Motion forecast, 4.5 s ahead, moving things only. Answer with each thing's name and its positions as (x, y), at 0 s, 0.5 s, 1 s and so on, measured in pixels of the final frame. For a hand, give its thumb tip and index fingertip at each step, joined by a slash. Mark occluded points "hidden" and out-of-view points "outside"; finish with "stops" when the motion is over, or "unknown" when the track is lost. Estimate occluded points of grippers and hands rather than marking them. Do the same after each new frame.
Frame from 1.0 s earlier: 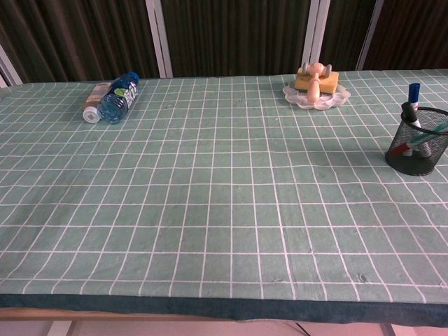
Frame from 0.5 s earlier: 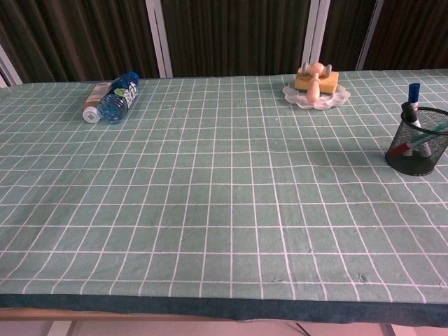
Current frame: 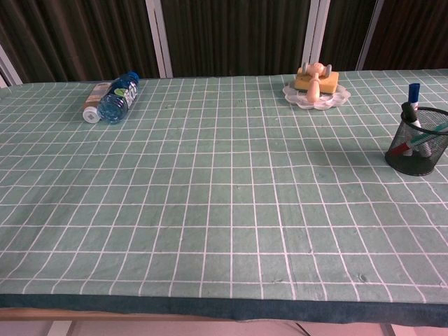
white marker with black cap: (417, 129) (417, 129) (417, 129) (417, 129) (417, 129) (417, 129) (419, 132) (419, 104) (398, 35) (348, 96)
right robot hand: outside (433, 90)/(424, 41) (408, 118)/(402, 88) (414, 122)/(412, 102) (414, 114)/(414, 102) (408, 118)/(407, 107) (410, 116)/(408, 108) (418, 87)/(416, 78) (416, 7)/(410, 0) (345, 92)/(337, 82)

